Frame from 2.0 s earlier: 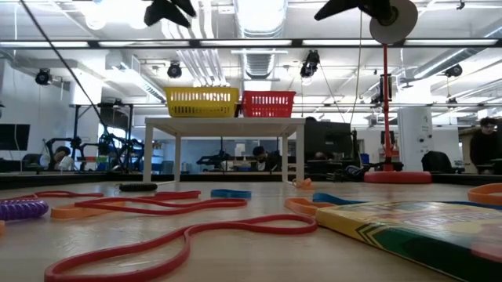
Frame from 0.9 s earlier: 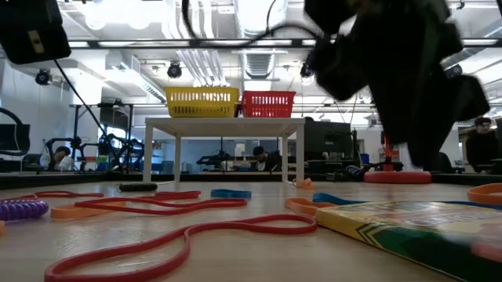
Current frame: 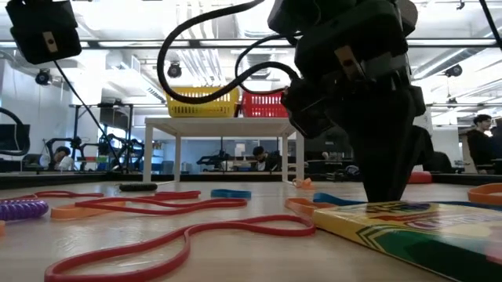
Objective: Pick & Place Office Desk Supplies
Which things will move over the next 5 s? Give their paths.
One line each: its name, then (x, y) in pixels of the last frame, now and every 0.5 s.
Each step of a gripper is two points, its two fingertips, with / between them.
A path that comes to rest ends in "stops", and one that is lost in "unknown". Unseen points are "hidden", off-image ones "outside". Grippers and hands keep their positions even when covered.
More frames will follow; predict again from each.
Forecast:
Crayola crayon box: (436, 233) (333, 167) (263, 131) (216, 114) (168, 97) (128, 90) (92, 90) (96, 87) (188, 49) hidden hidden
teal rubber band: (345, 201) hidden hidden hidden (184, 34) (201, 89) (230, 181) (236, 199) stops
robot's left gripper: (72, 26)/outside (101, 38)/(93, 7) (138, 63)/(124, 33) (165, 96)/(146, 59) (166, 72)/(163, 67) (117, 88)/(111, 82) (95, 77)/(87, 71) (91, 85)/(83, 78) (79, 71)/(46, 26) (47, 95)/(32, 72) (43, 64)/(27, 35)
robot's right gripper: (385, 214)/(389, 218) (346, 102)/(346, 102) (238, 36)/(238, 36) (208, 31)/(208, 31) (210, 23)/(210, 23) (197, 15)/(202, 27) (130, 1)/(148, 49) (88, 35)/(106, 60) (201, 24)/(204, 29) (281, 23)/(284, 26) outside

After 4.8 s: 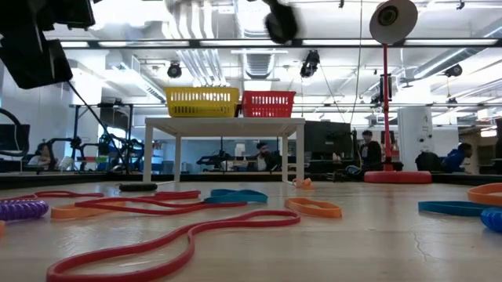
Crayola crayon box: hidden hidden (218, 73) (211, 87) (205, 100) (201, 108) stops
twisted orange rubber band: (304, 184) (304, 184) (304, 184) (304, 184) (304, 184) (304, 184) (304, 184) (304, 184) (304, 184) (304, 184) (294, 124)
robot's left gripper: (46, 79)/(33, 54) (62, 63)/(50, 37) (71, 64)/(61, 40) (71, 64)/(61, 40) (71, 64)/(61, 40) (71, 64)/(61, 40) (75, 73)/(67, 50) (77, 73)/(69, 49) (77, 73)/(71, 48) (83, 71)/(79, 47) (83, 71)/(79, 46)
robot's right gripper: outside (225, 31)/(226, 33) (220, 69)/(222, 70) (198, 79)/(202, 83) (198, 69)/(212, 79) (218, 43)/(232, 50) (240, 5)/(254, 18) (274, 118)/(301, 130) (292, 176)/(314, 176) (303, 189)/(314, 189) (309, 162)/(309, 162)

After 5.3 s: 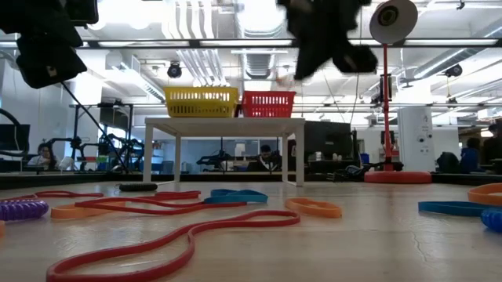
twisted orange rubber band: (287, 79) (271, 84) (262, 86) hidden hidden hidden hidden hidden hidden hidden hidden
red rubber band: (50, 196) (50, 196) (50, 196) (50, 196) (50, 196) (50, 196) (52, 195) (76, 164) (134, 85) (256, 31) (268, 78)
robot's left gripper: (84, 71)/(79, 46) (85, 72)/(80, 48) (98, 79)/(96, 59) (104, 84)/(107, 65) (88, 92)/(93, 72) (34, 165)/(40, 154) (62, 195)/(52, 199) (69, 198)/(69, 198) (123, 88)/(123, 88) (256, 26)/(257, 26) (275, 60)/(275, 60)
robot's right gripper: (298, 82)/(298, 82) (256, 54)/(256, 54) (266, 93)/(267, 94) (272, 86)/(279, 88) (273, 36)/(281, 44) (320, 12)/(332, 22) (367, 27)/(375, 33) (377, 30)/(384, 35) (396, 54)/(399, 56) (396, 63)/(399, 66) (362, 33)/(364, 39)

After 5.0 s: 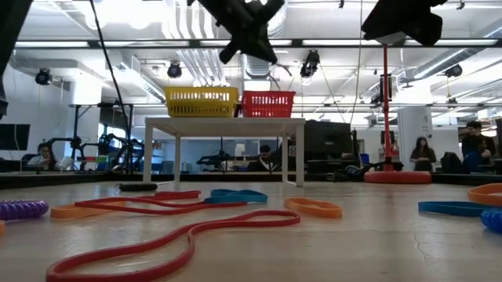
red rubber band: (268, 78) (265, 94) hidden hidden hidden hidden hidden hidden hidden hidden hidden
robot's left gripper: (275, 60)/(275, 60) (261, 91)/(263, 90) (256, 73)/(266, 67) (240, 18)/(245, 8) (210, 23)/(214, 12) (188, 21)/(191, 9) (186, 21)/(189, 9) (180, 25)/(182, 13) outside outside outside
robot's right gripper: (362, 33)/(364, 39) (361, 33)/(363, 39) (362, 34)/(365, 40) outside outside outside outside outside (268, 1)/(269, 4) outside outside

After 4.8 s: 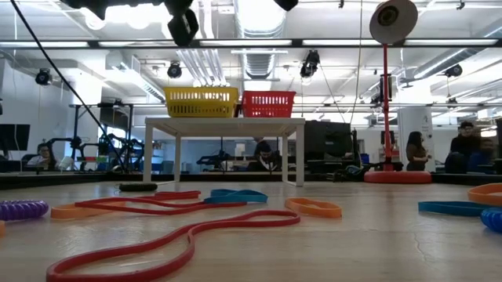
small green plastic item: hidden (204, 14) (203, 45) hidden hidden hidden hidden hidden hidden hidden hidden
red rubber band: hidden hidden hidden hidden hidden hidden hidden hidden hidden (486, 143) (282, 45)
robot's left gripper: outside (197, 13)/(197, 12) (204, 63)/(204, 62) (203, 105)/(207, 103) (186, 68)/(194, 61) (169, 17)/(170, 3) (172, 11)/outside outside stops
robot's right gripper: outside outside/(251, 22) outside/(281, 2) outside (314, 0)/(327, 15) (454, 87)/(458, 101) outside outside outside outside (286, 30)/(286, 30)

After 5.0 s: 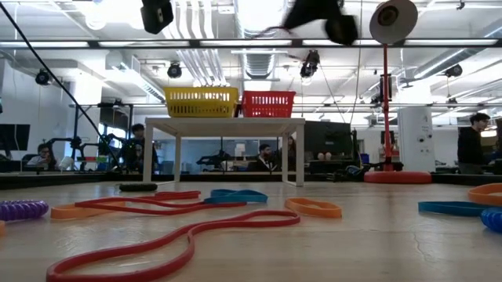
red rubber band: (282, 45) (270, 81) hidden hidden hidden hidden hidden hidden hidden hidden hidden
wide orange rubber band: (493, 194) (493, 194) (493, 194) (493, 194) (493, 194) (493, 194) (493, 194) (494, 194) (480, 147) (421, 109) (379, 170)
teal rubber band: (461, 208) (461, 208) (461, 208) (461, 208) (461, 208) (461, 208) (461, 208) (462, 208) (443, 167) (387, 130) (359, 176)
robot's left gripper: outside outside outside outside outside (194, 4)/outside (194, 5)/outside (193, 6)/outside (193, 6)/outside stops
robot's right gripper: (286, 30)/(286, 30) (260, 76)/(260, 76) (263, 104)/(263, 104) (273, 92)/(282, 95) (290, 34)/(299, 42) (332, 27)/(342, 42) (476, 98)/(496, 119) (468, 185)/(486, 199) (481, 159)/(482, 160) (352, 74)/(353, 74) (358, 162)/(358, 163)

